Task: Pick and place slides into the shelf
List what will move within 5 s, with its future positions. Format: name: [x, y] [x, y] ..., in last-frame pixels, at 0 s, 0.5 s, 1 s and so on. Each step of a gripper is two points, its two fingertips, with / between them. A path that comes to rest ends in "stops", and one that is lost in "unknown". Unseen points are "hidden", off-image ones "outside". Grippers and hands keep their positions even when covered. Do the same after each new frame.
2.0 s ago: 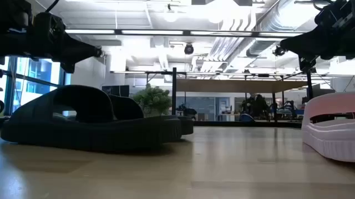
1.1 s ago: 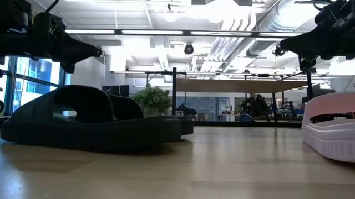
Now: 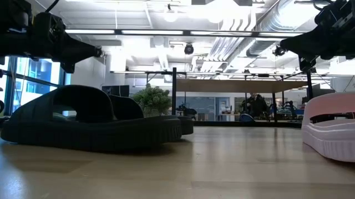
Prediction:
robot's right gripper: [281, 45]/[281, 45] [281, 45]/[281, 45] [280, 45]/[280, 45] [279, 37]/[279, 37] outside outside outside [175, 43]/[172, 35] [137, 84]/[133, 71] [134, 94]/[129, 83] [132, 101]/[128, 91]

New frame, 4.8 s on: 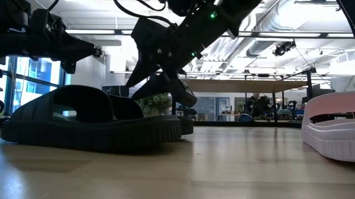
black slide sandal: [132, 117] [130, 117] [128, 116] [132, 114] hidden hidden [221, 25] [217, 52] [217, 68] [220, 71] [221, 72]
robot's right gripper: [134, 96]/[130, 86] [122, 112]/[119, 101] [115, 109]/[112, 102] [121, 99]/[121, 99] [168, 3]/[168, 3] outside [220, 17]/[220, 17] [215, 61]/[215, 61] [218, 63]/[218, 63] [221, 72]/[221, 72] [221, 72]/[221, 72]

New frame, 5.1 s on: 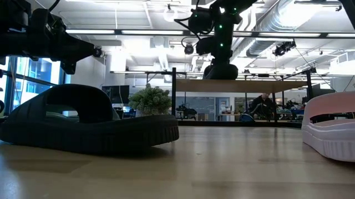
robot's left gripper: [97, 51]/[95, 47] [97, 51]/[95, 47] [97, 51]/[95, 47] [97, 50]/[95, 47] outside outside outside outside [87, 29]/[84, 28] [98, 39]/[97, 38] [78, 66]/[77, 64]
robot's right gripper: [221, 73]/[221, 73] [220, 76]/[220, 74] [220, 77]/[221, 73] [223, 59]/[225, 56] [230, 17]/[232, 16] [238, 5]/[240, 5] [253, 17]/[255, 16] [261, 31]/[262, 29] [280, 9]/[279, 10] [298, 13]/[298, 14] [305, 25]/[304, 26]

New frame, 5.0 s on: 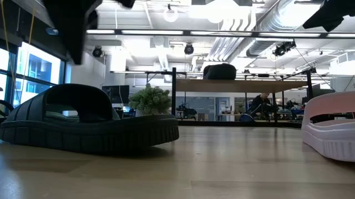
black slide sandal: [88, 120] [88, 120] [75, 120] [69, 120] [67, 119] [67, 119] [63, 119] [57, 117] [111, 64] [165, 11] hidden
robot's left gripper: [78, 66]/[77, 64] [91, 67]/[93, 63] [80, 101]/[82, 102] [90, 73]/[92, 73] [70, 68]/[69, 69] [69, 72]/[72, 77] [35, 93]/[38, 108] [45, 99]/[46, 105] [60, 94]/[60, 94] outside outside

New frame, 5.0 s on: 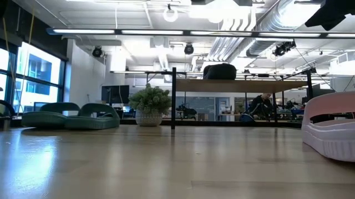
black slide sandal: hidden [188, 12] [188, 30] [188, 47] [190, 60] [193, 63] [194, 66] [193, 71] stops
robot's left gripper: outside [187, 12]/[187, 12] [188, 40]/[188, 40] [188, 50]/[188, 50] [186, 57]/[186, 57] [190, 60]/[190, 60] [188, 67]/[188, 67] [189, 68]/[190, 68] [188, 66]/[191, 72] [187, 64]/[190, 71] [188, 60]/[191, 67]

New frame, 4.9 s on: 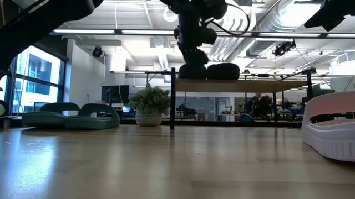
robot's left gripper: [188, 61]/[191, 68] [183, 47]/[188, 51] [169, 36]/[172, 37] [167, 52]/[168, 52] [182, 40]/[182, 40] outside outside outside [155, 34]/[155, 34] [114, 58]/[114, 58] [78, 83]/[78, 83]
robot's right gripper: [307, 24]/[306, 25] [307, 24]/[306, 25] [306, 25]/[305, 26] [308, 31]/[307, 32] stops

